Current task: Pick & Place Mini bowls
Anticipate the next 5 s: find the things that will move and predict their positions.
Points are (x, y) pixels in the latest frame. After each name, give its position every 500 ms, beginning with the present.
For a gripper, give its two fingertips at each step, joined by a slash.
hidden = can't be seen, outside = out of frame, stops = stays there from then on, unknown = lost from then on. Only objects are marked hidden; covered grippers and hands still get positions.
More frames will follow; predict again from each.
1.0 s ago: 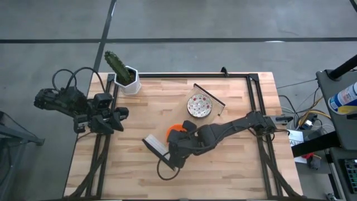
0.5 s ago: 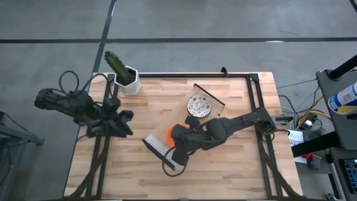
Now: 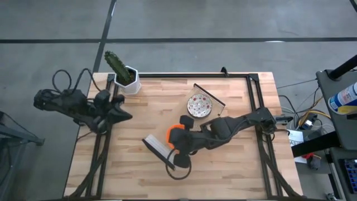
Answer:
robot's left gripper: (132, 117)/(132, 117) (131, 110)/(131, 110) (136, 112)/(136, 112) (136, 113)/(136, 113) (136, 121)/(136, 121) (134, 124)/(134, 124) (137, 129)/(137, 129) stops
robot's right gripper: (169, 142)/(169, 142) (169, 145)/(169, 145) (192, 133)/(192, 133) (210, 126)/(210, 126) (224, 123)/(224, 123) (232, 129)/(232, 129) (231, 133)/(231, 133) (230, 130)/(230, 130) stops

